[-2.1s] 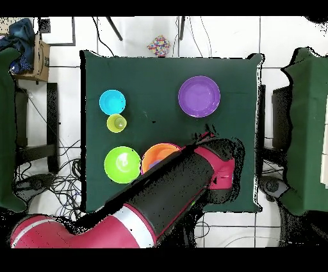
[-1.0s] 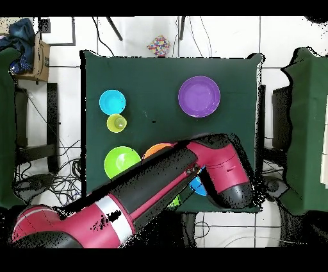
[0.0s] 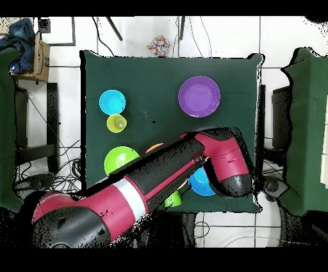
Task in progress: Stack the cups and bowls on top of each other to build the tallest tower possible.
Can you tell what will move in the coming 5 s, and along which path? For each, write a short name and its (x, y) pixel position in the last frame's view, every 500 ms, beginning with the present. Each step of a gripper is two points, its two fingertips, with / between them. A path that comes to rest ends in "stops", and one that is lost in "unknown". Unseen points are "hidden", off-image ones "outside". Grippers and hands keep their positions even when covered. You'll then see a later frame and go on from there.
blue bowl: (207, 178) (207, 178) (207, 178) (207, 178) (207, 178) (207, 178) (207, 178) (207, 178) (207, 178) (208, 180) (211, 186)
light blue cup: (204, 174) (204, 174) (204, 174) (204, 174) (204, 174) (204, 174) (204, 174) (204, 174) (204, 174) (205, 176) (208, 182)
gripper: (215, 149)/(224, 144) (212, 144)/(221, 138) (209, 140)/(218, 135) (207, 138)/(216, 132) (207, 138)/(215, 132) (203, 143)/(211, 137) (199, 148)/(206, 141) (198, 152)/(205, 146) (202, 152)/(210, 146) (202, 152)/(209, 146) (204, 148)/(204, 148)

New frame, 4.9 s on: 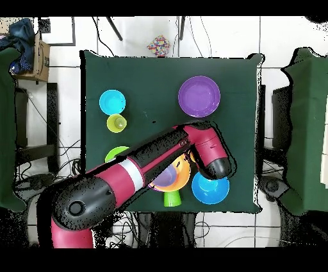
yellow cup: (200, 156) (199, 157) (197, 159) (194, 160) (192, 159) (192, 159) hidden hidden hidden hidden hidden
gripper: (203, 149)/(204, 148) (203, 148)/(204, 148) (200, 151)/(200, 151) (199, 152)/(199, 152) (199, 150)/(199, 150) (198, 150)/(198, 150) (190, 152)/(190, 152) (187, 156)/(187, 156) (188, 159)/(188, 159) (190, 160)/(190, 160) (187, 161)/(187, 161)

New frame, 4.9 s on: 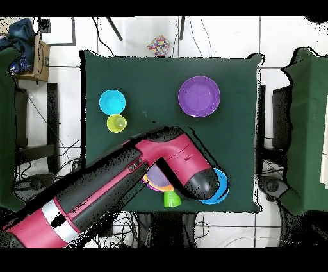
gripper: (188, 161)/(188, 161) (184, 157)/(184, 157) (183, 153)/(183, 153) (181, 153)/(181, 153) (179, 153)/(179, 153) (177, 154)/(177, 154) (176, 156)/(176, 156) (172, 159)/(181, 154) (172, 159)/(181, 154) (177, 162)/(186, 157) (189, 163)/(198, 158)

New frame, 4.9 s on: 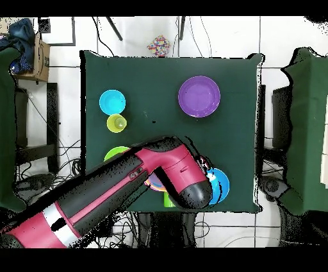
gripper: (186, 163)/(195, 158) (193, 163)/(202, 157) (193, 163)/(203, 157) (192, 163)/(201, 157) (190, 163)/(200, 158) (193, 163)/(203, 158) (194, 163)/(204, 158) (193, 162)/(202, 157) (196, 161)/(205, 156) (203, 158)/(213, 154) (205, 157)/(214, 153)

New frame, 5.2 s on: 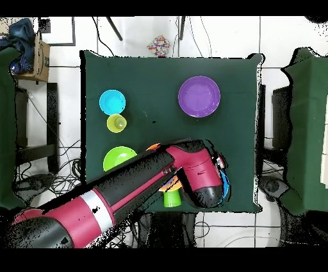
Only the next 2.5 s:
gripper: (205, 157)/(214, 153) (205, 157)/(215, 153) (204, 165)/(213, 159) (191, 167)/(199, 161) (183, 167)/(192, 161) (180, 167)/(189, 161)

